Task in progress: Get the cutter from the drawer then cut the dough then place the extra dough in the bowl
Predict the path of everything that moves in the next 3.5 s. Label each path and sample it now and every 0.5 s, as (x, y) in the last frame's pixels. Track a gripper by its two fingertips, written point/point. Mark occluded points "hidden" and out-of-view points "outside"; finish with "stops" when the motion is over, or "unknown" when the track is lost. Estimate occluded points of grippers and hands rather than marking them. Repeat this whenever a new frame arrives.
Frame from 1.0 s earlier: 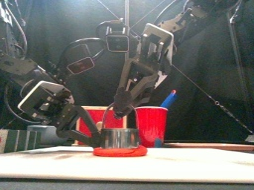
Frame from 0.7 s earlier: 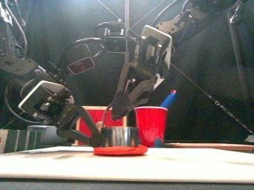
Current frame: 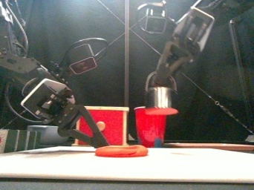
metal cutter with handle: (161, 94) (187, 133) (187, 135) (187, 135) (186, 135) (183, 135) stops
red dough ring: (121, 151) (121, 151) (121, 151) (124, 144) (126, 110) (84, 86) (60, 111) (56, 117)
red dough disc: (161, 111) (185, 150) hidden hidden hidden hidden hidden hidden
robot's left gripper: (97, 137)/(95, 138) (109, 111)/(107, 106) (113, 137)/(109, 140) (109, 141)/(104, 143) (119, 70)/(118, 67) (69, 84)/(70, 82) (54, 102)/(56, 100) (46, 109)/(58, 98)
robot's right gripper: (171, 90)/(170, 93) (184, 106)/(178, 112) (177, 93)/(170, 103) (180, 99)/(172, 109) (174, 100)/(168, 108) (148, 81)/(143, 86) (136, 58)/(133, 67) (138, 63)/(134, 71)

